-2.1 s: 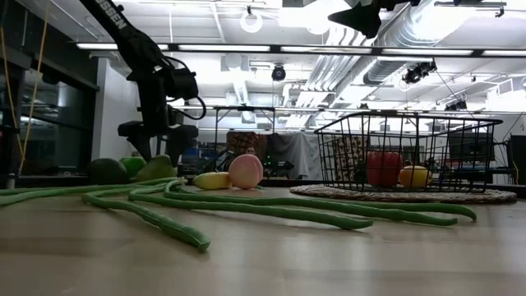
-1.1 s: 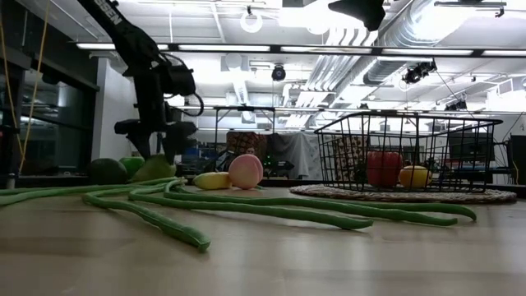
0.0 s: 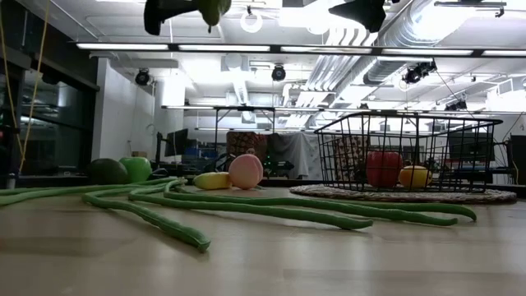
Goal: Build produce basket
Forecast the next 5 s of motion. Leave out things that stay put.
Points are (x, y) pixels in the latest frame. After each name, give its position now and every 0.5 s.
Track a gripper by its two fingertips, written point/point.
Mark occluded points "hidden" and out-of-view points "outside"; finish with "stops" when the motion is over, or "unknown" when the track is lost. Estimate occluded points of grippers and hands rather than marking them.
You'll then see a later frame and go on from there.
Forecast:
green pear: (212, 5) hidden (218, 0) (251, 3) (279, 6) (282, 8) (282, 9) (313, 8) (331, 24) (344, 43) (357, 62)
robot's left gripper: (203, 6)/outside outside outside (250, 2)/outside (271, 10)/outside (272, 12)/outside (271, 14)/outside (231, 4)/outside outside stops
robot's right gripper: outside/(328, 12) outside/(328, 14) outside/(319, 19) outside/(284, 20) outside/(282, 12) outside/(282, 9) outside/(282, 7) outside/(311, 11) outside outside (349, 47)/(363, 61)

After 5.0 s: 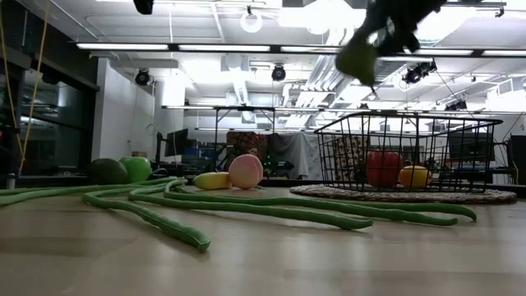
green pear: (357, 62) (371, 134) (368, 162) (367, 164) (367, 165) (367, 169) stops
robot's right gripper: (349, 47)/(363, 61) (351, 125)/(378, 134) (348, 155)/(378, 159) (348, 156)/(378, 160) (347, 155)/(378, 160) (345, 155)/(380, 160) (349, 142)/(382, 144) (335, 56)/(355, 72) outside outside outside

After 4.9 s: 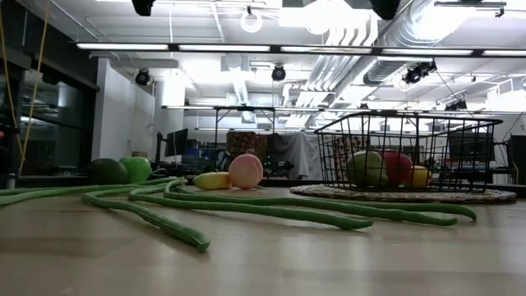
corn in green husk: hidden hidden hidden hidden hidden hidden hidden hidden (417, 12) (392, 32) (354, 62)
robot's right gripper: outside (516, 59)/outside outside outside outside outside outside (458, 33)/(476, 58) outside/(379, 12) (361, 23)/(365, 33) (329, 61)/(330, 62)

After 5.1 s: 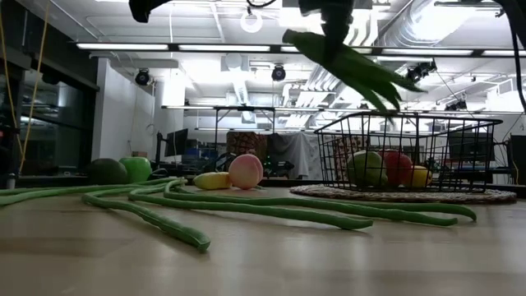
corn in green husk: (349, 66) (413, 72) (436, 92) (432, 110) (429, 111) (427, 118) (427, 121) (425, 127) (418, 141) (411, 155) (411, 155)
robot's right gripper: (330, 61)/(330, 62) (399, 69)/(393, 67) (424, 100)/(411, 99) (410, 116)/(396, 114) (415, 120)/(401, 119) (420, 129)/(405, 130) (417, 131)/(402, 131) (429, 128)/(401, 128) (431, 123)/(405, 124) (382, 57)/(385, 68) outside

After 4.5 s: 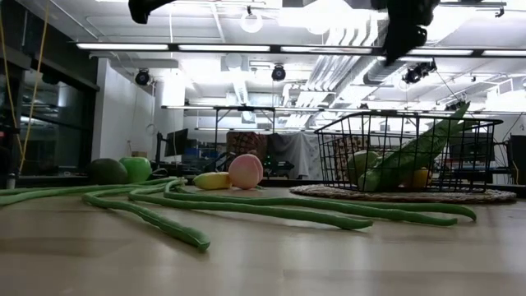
yellow banana: (217, 181) (217, 181) (217, 181) (217, 181) (217, 181) (217, 181) (215, 181) (205, 145) (206, 46) (221, 9) (273, 7)
robot's left gripper: outside outside (195, 39)/(204, 5) (187, 145)/(213, 134) (200, 161)/(225, 160) (198, 186)/(224, 188) (201, 188)/(217, 190) (196, 150)/(202, 151) (202, 57)/(207, 54) (216, 22)/(220, 15) (268, 20)/(272, 13)
robot's right gripper: (382, 57)/(385, 68) outside outside outside outside/(338, 3) outside/(338, 8) outside/(339, 10) outside/(339, 11) outside/(340, 13) outside/(340, 13) outside

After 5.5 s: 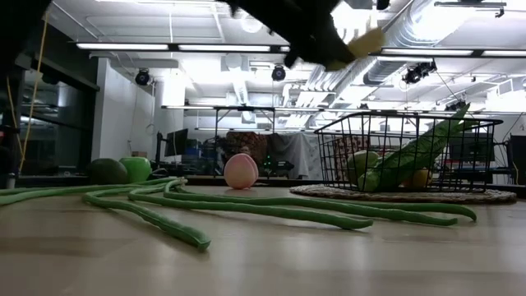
yellow banana: (357, 49) (373, 94) (378, 133) (386, 148) stops
robot's left gripper: (347, 65)/(352, 61) (364, 117)/(370, 116) (354, 123)/(363, 123) (344, 104)/(360, 101) (287, 40)/(300, 27) outside outside (141, 52)/(146, 22) outside outside outside
robot's right gripper: outside outside outside outside outside outside outside outside outside/(341, 19) outside/(341, 22) (340, 11)/(343, 31)

